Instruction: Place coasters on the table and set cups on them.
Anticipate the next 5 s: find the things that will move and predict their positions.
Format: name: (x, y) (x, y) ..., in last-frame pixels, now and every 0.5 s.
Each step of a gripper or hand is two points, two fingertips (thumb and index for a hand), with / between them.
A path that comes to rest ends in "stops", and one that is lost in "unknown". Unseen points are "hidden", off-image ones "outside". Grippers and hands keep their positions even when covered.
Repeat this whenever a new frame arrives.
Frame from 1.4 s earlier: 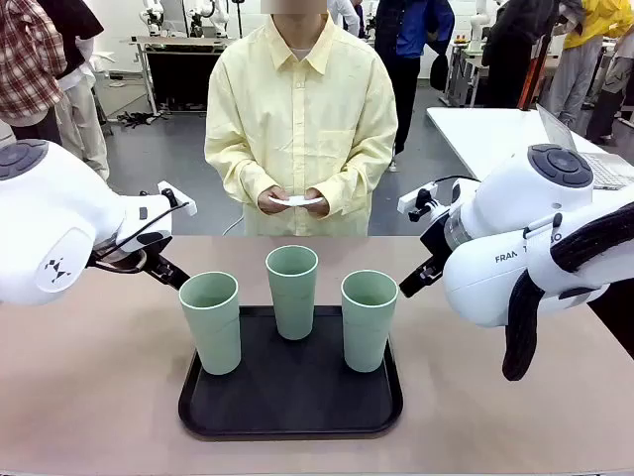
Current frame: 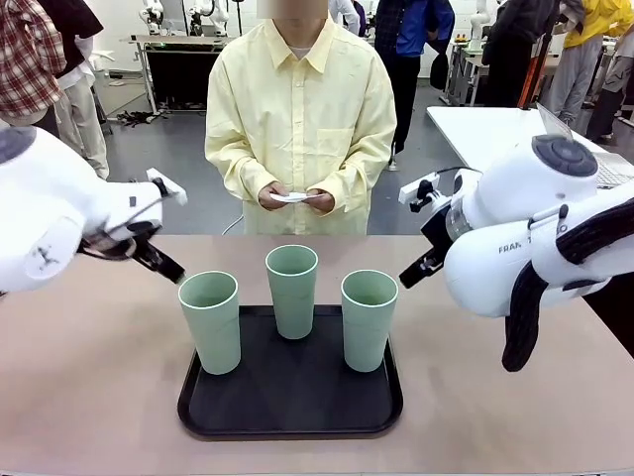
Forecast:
white paper coaster: (298, 196) (298, 194) (298, 193) (297, 191) (296, 191) (295, 191) (299, 190) (304, 204) (303, 242) (301, 266) (300, 267)
white paper coaster: (294, 197) (294, 195) (293, 193) (293, 191) (292, 191) (291, 191) (287, 191) (282, 188) (280, 185) (278, 185) (276, 189)
white paper coaster: (291, 197) (291, 195) (290, 193) (290, 191) (289, 191) (288, 191) (285, 191) (281, 188) (279, 185) (277, 185) (275, 189)
hand on the left: (287, 194)/(287, 202) (287, 192)/(288, 200) (287, 189)/(289, 198) (285, 188)/(289, 196) (283, 188)/(289, 195) (281, 188)/(287, 195) (278, 187)/(284, 195) (274, 185)/(281, 193) (272, 183)/(281, 190) (270, 183)/(280, 190) (267, 185)/(278, 194)
hand on the right: (307, 192)/(304, 201) (307, 190)/(304, 199) (306, 189)/(303, 197) (306, 187)/(302, 196) (305, 188)/(301, 196) (306, 188)/(304, 196) (311, 187)/(308, 196) (318, 198)/(312, 208) (317, 233)/(316, 244) (307, 224)/(307, 239) (284, 186)/(280, 197)
robot's left gripper: (184, 282)/(151, 260) (146, 263)/(110, 239) (113, 299)/(78, 273) (106, 248)/(77, 248) outside/(12, 227) outside/(11, 277) (9, 226)/(15, 270) stops
robot's right gripper: (437, 261)/(404, 282) (476, 262)/(437, 288) (523, 287)/(480, 322) (533, 276)/(495, 279) (561, 262)/(565, 220) (592, 286)/(603, 238) (586, 293)/(592, 247) stops

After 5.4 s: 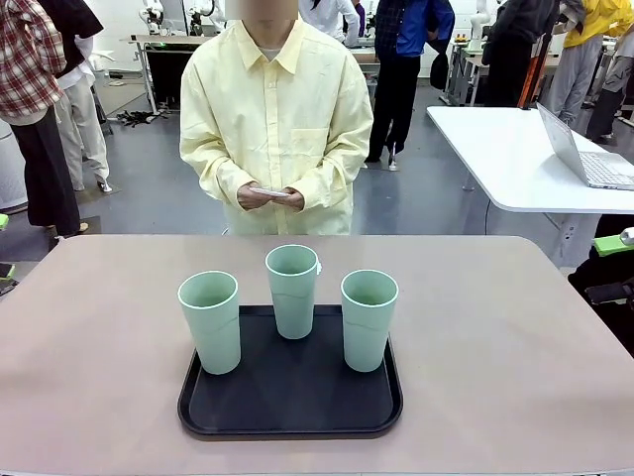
white paper coaster: (270, 192) (278, 196) (287, 197) (292, 198) stops
white paper coaster: (269, 192) (276, 196) (286, 197) (290, 198) stops
hand on the left: (261, 187)/(270, 197) (268, 191)/(278, 200) (277, 194)/(285, 202) stops
hand on the right: (280, 190)/(272, 199) (289, 193)/(284, 201) (299, 194)/(296, 201) (303, 195)/(301, 202) stops
robot's right gripper: (590, 295)/(596, 248) (590, 295)/(596, 248) (565, 258)/(575, 233) (493, 225)/(504, 244) (480, 230)/(486, 257) (478, 239)/(496, 275) (462, 264)/(483, 308) (445, 285)/(460, 322) (441, 287)/(456, 323) (430, 294)/(444, 329) (409, 293)/(422, 327)

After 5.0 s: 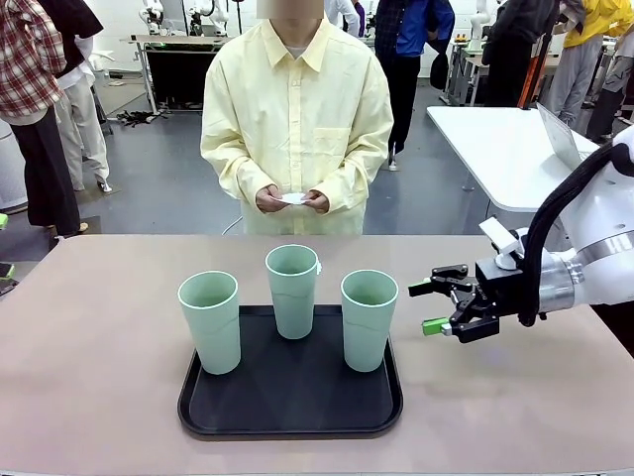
green plastic cup: (368, 319) (368, 319) (368, 319) (368, 319) (368, 319) (366, 319) (365, 315) (365, 280) (358, 224) (351, 211) (351, 194)
robot's right gripper: (409, 293)/(422, 327) (393, 299)/(408, 334) (385, 302)/(396, 337) (375, 311)/(387, 346) (365, 313)/(377, 348) (347, 317)/(359, 352) (348, 318)/(358, 347) (352, 297)/(362, 325) (343, 219)/(349, 239) (341, 218)/(346, 238) (342, 200)/(346, 218)

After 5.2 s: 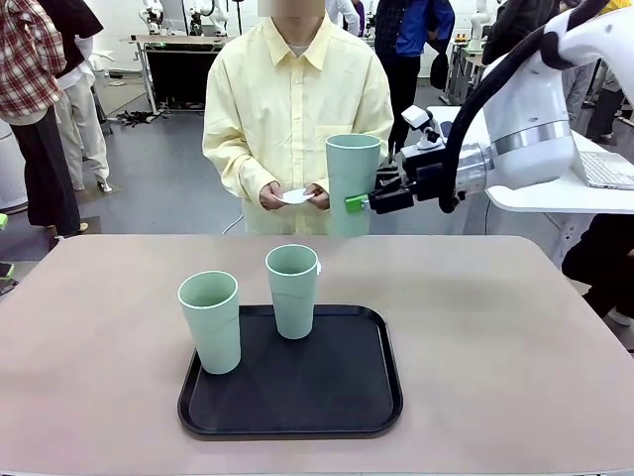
green plastic cup: (352, 183) (333, 187) (326, 194) (326, 198) (321, 213) (310, 226) (303, 229) (299, 230) (298, 230) (299, 232) (299, 236)
robot's right gripper: (341, 191)/(344, 206) (325, 192)/(328, 207) (316, 200)/(319, 216) (316, 201)/(320, 217) (310, 217)/(314, 236) (299, 229)/(302, 247) (293, 232)/(295, 249) (288, 233)/(289, 249) (289, 234)/(290, 250) (291, 235)/(291, 251) (292, 239)/(292, 255)

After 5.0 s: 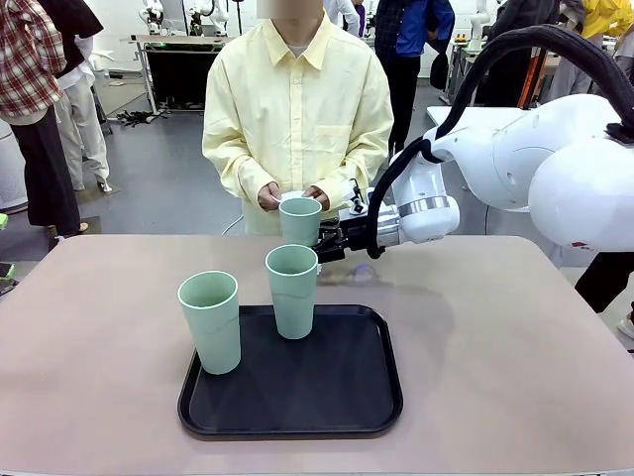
robot's right gripper: (292, 239)/(292, 255) (291, 239)/(290, 255) (291, 239)/(291, 256) (292, 244)/(292, 262) (296, 250)/(296, 267) (302, 249)/(303, 266) (329, 244)/(327, 260) (373, 224)/(358, 234) (386, 213)/(363, 221) stops

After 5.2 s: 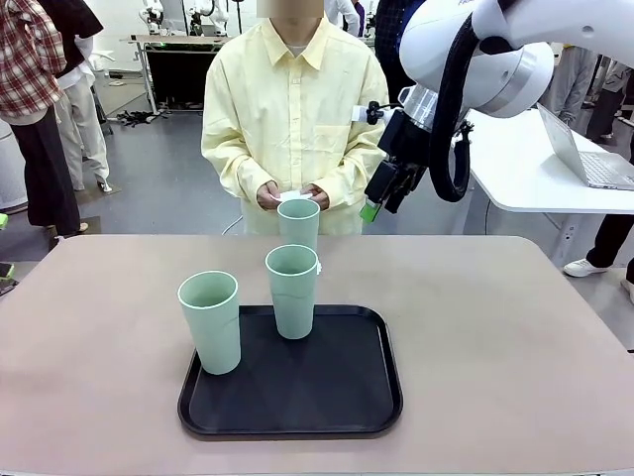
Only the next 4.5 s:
white paper coaster: (292, 196) (291, 196) (291, 196) (291, 197) (292, 198) (302, 197) (339, 204) (447, 257) (453, 270) (460, 282)
hand on the right: (301, 191)/(306, 199) (301, 192)/(305, 200) (301, 193)/(305, 200) (302, 194)/(305, 201) (304, 195)/(306, 202) (315, 193)/(314, 201) (353, 199)/(350, 207) (454, 250)/(464, 245) (400, 227)/(407, 230) (346, 204)/(351, 215)
robot's right gripper: (389, 211)/(366, 218) (489, 181)/(454, 176) (547, 184)/(521, 158) (565, 206)/(558, 171) (574, 243)/(581, 207) (576, 264)/(584, 227) (571, 263)/(579, 226) stops

